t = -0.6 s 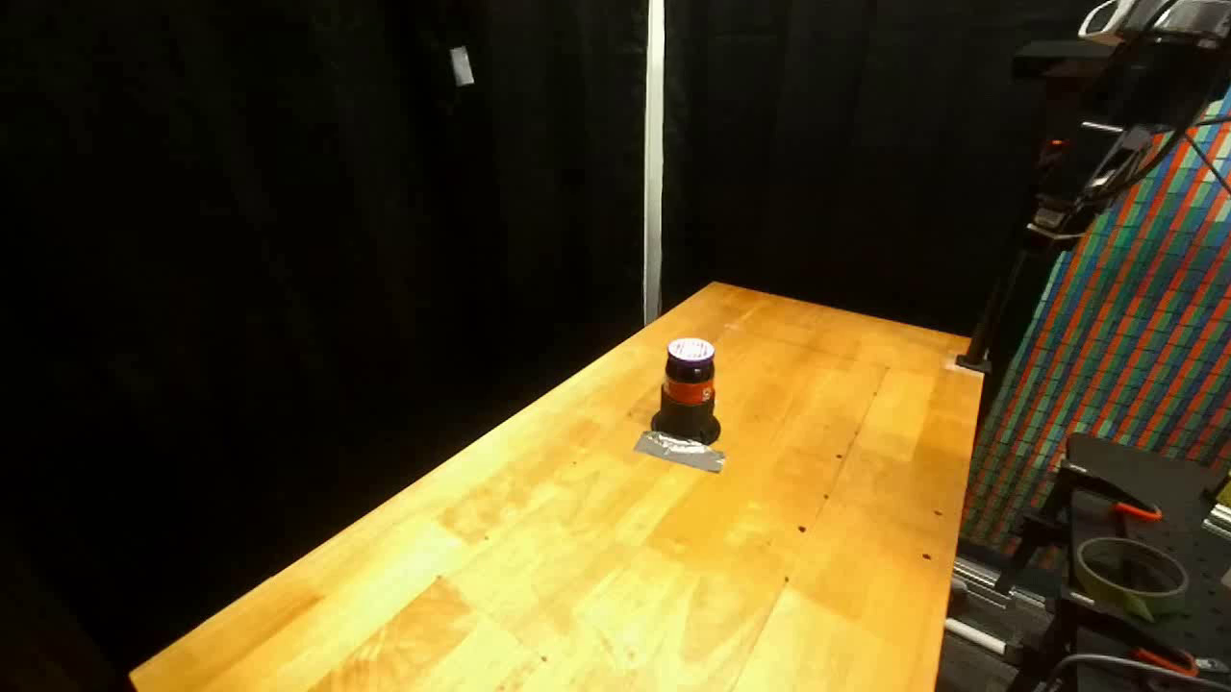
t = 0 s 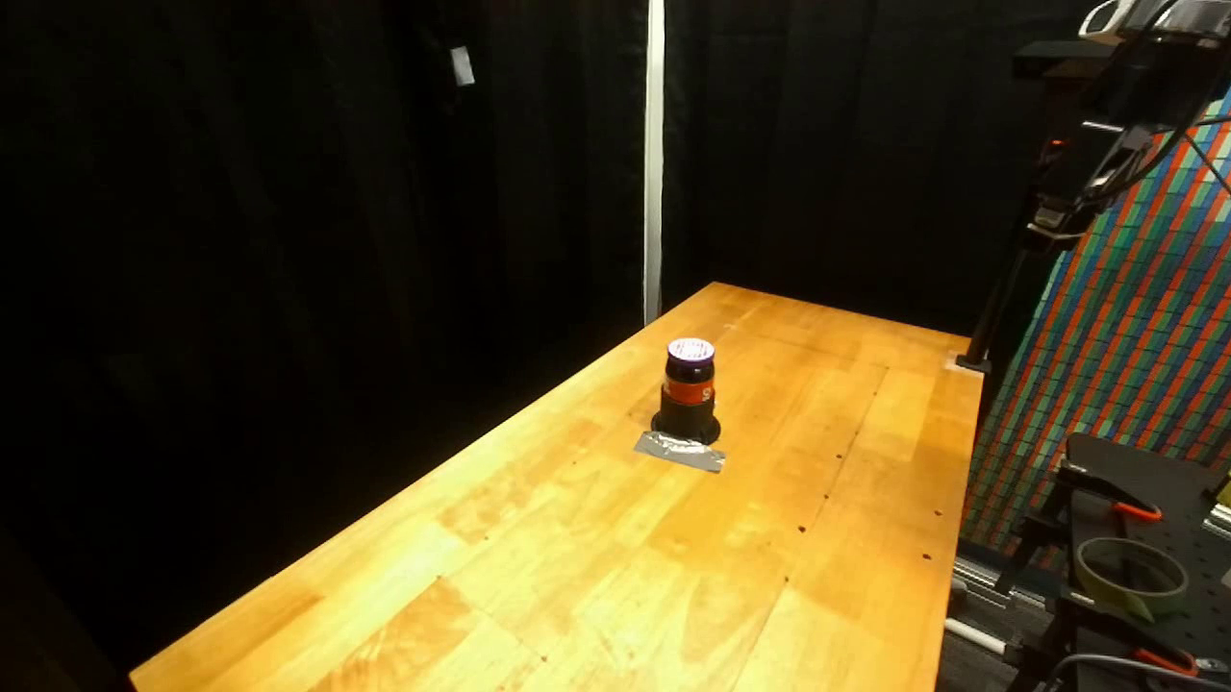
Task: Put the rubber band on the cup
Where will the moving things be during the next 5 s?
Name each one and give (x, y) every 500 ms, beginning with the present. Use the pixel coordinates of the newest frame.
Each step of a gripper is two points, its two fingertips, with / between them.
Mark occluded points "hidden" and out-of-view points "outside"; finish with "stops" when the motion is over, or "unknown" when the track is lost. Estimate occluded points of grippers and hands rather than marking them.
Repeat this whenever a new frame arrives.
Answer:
thin rubber band: (1048, 233) (981, 245) (915, 257) (844, 270) (714, 291) (684, 305) (685, 307) (680, 325) (679, 345) (690, 355) (690, 356)
gripper: (1056, 246)/(1028, 251) (1056, 246)/(1035, 255) (992, 241)/(986, 259) (858, 263)/(844, 304) (733, 282)/(693, 322) (704, 291)/(657, 328) (713, 300)/(664, 327) (711, 320)/(661, 342) (709, 347)/(658, 368) (719, 354)/(667, 375) (724, 353)/(671, 372)

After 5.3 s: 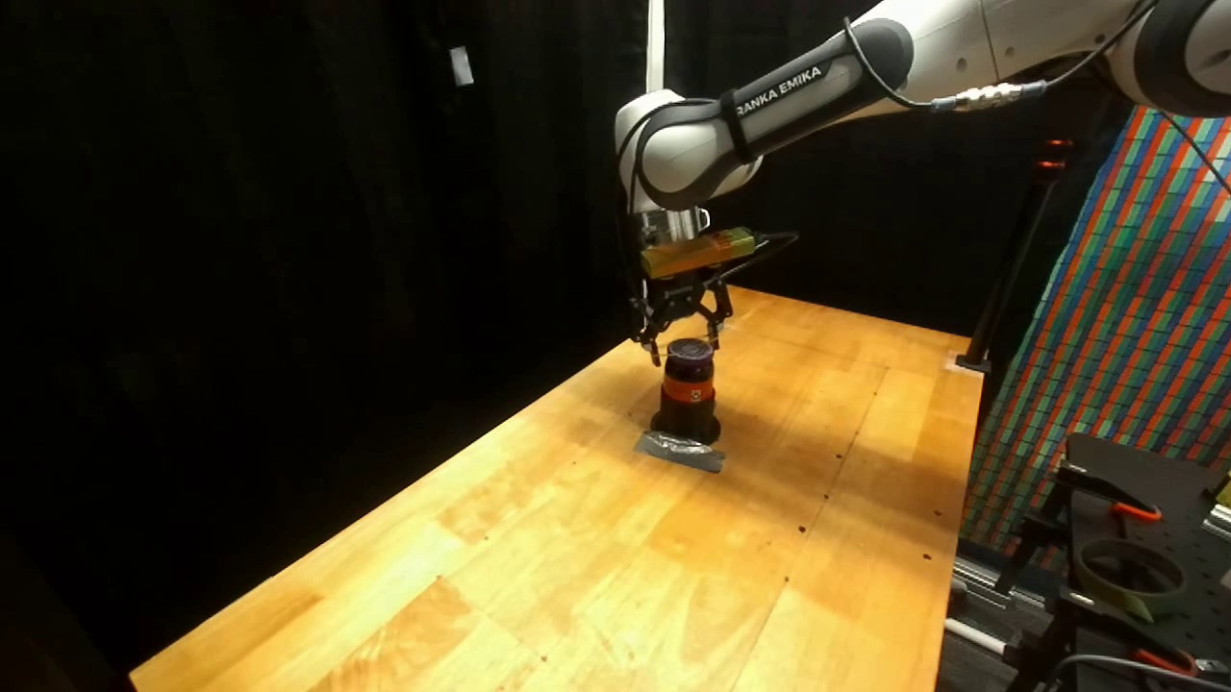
thin rubber band: (685, 348) (688, 347) (701, 354) (712, 369) (705, 377) (697, 375) stops
gripper: (715, 347)/(661, 363) (717, 345)/(663, 362) (732, 358)/(679, 375) (752, 374)/(700, 392) (729, 381)/(696, 394) (719, 393)/(712, 394) (707, 385)/(700, 384) (709, 369)/(702, 368) (707, 344)/(701, 343) (755, 395)/(725, 394) (866, 461)/(809, 479)

